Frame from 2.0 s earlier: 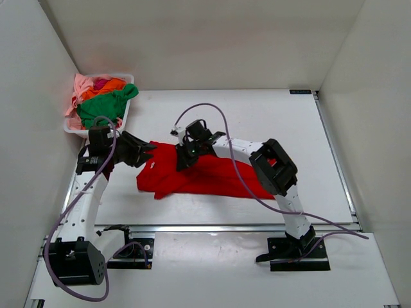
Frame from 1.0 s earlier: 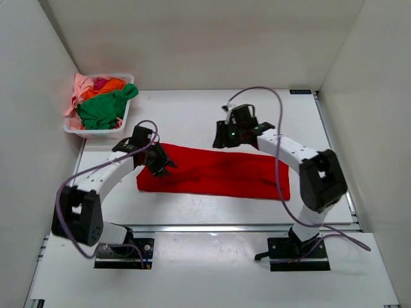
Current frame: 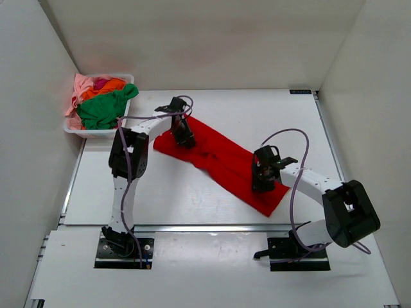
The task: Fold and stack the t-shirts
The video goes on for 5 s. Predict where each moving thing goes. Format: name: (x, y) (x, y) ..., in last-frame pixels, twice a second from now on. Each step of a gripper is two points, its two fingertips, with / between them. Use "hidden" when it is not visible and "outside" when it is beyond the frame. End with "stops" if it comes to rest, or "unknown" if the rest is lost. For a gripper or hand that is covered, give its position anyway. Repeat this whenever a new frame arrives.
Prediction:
red t-shirt: (221, 162) (215, 161) (208, 162) (207, 162) (207, 162) (207, 162) (207, 162) (208, 164) (209, 167) (208, 154) (207, 145)
robot's left gripper: (190, 146)/(195, 144) (197, 126)/(203, 124) (193, 116)/(199, 113) (171, 94)/(179, 90) (164, 216)/(173, 213) (173, 218)/(182, 214) (184, 218)/(189, 216) (186, 218)/(186, 218) (187, 223)/(187, 223) (189, 189)/(189, 189) (186, 154)/(186, 154)
robot's right gripper: (252, 191)/(257, 191) (213, 201)/(217, 201) (195, 205)/(199, 203) (208, 159)/(215, 156) (233, 218)/(238, 217) (228, 218)/(235, 217) (223, 216)/(229, 215) (236, 217)/(236, 217) (236, 223)/(236, 223) (233, 189)/(233, 189) (235, 152)/(235, 152)

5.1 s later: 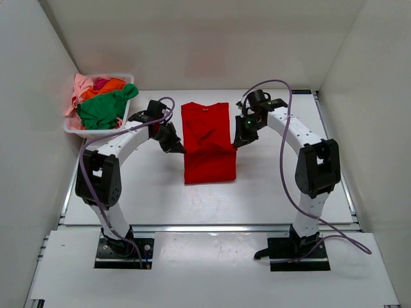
red t-shirt: (207, 144) (207, 143) (207, 143) (207, 143) (207, 145) (202, 158) (200, 175) (201, 165) (200, 161) (199, 160) (195, 160)
robot's left gripper: (186, 151)/(186, 151) (182, 145)/(188, 140) (175, 160)/(184, 154) (180, 181)/(190, 174) (186, 179)/(194, 174) (182, 200)/(182, 200) (179, 198)/(179, 198) (177, 161)/(177, 161) (174, 151)/(174, 151) (172, 148)/(172, 148) (161, 148)/(164, 143)
robot's right gripper: (234, 147)/(234, 147) (229, 140)/(232, 141) (237, 150)/(246, 151) (232, 178)/(240, 179) (230, 179)/(237, 180) (233, 201)/(233, 201) (235, 203)/(235, 203) (232, 154)/(232, 154) (226, 138)/(226, 138) (217, 133)/(217, 133) (207, 141)/(209, 141)

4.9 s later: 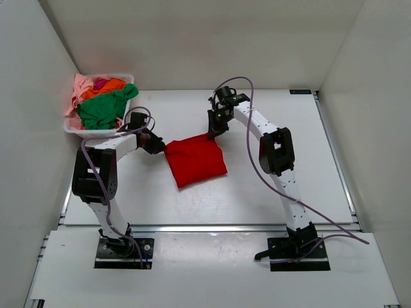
red t-shirt: (195, 160) (195, 159) (195, 159) (195, 159) (197, 155) (224, 141) (265, 121) (287, 114) (295, 113) (290, 110) (290, 110)
robot's left gripper: (164, 148)/(165, 146) (157, 134)/(162, 126) (177, 154)/(182, 148) (176, 160)/(181, 154) (175, 159)/(181, 153) (183, 142)/(188, 136) (188, 170)/(193, 165) (190, 173)/(195, 168) (189, 175)/(194, 170) (185, 178)/(197, 166) (177, 174)/(188, 159)
robot's right gripper: (208, 138)/(208, 138) (216, 129)/(228, 129) (216, 151)/(229, 153) (209, 155)/(216, 157) (212, 152)/(212, 152) (241, 141)/(241, 141) (280, 121)/(281, 121) (304, 113)/(305, 114) (309, 113)/(310, 114) (300, 104)/(314, 108) (293, 92)/(300, 94)

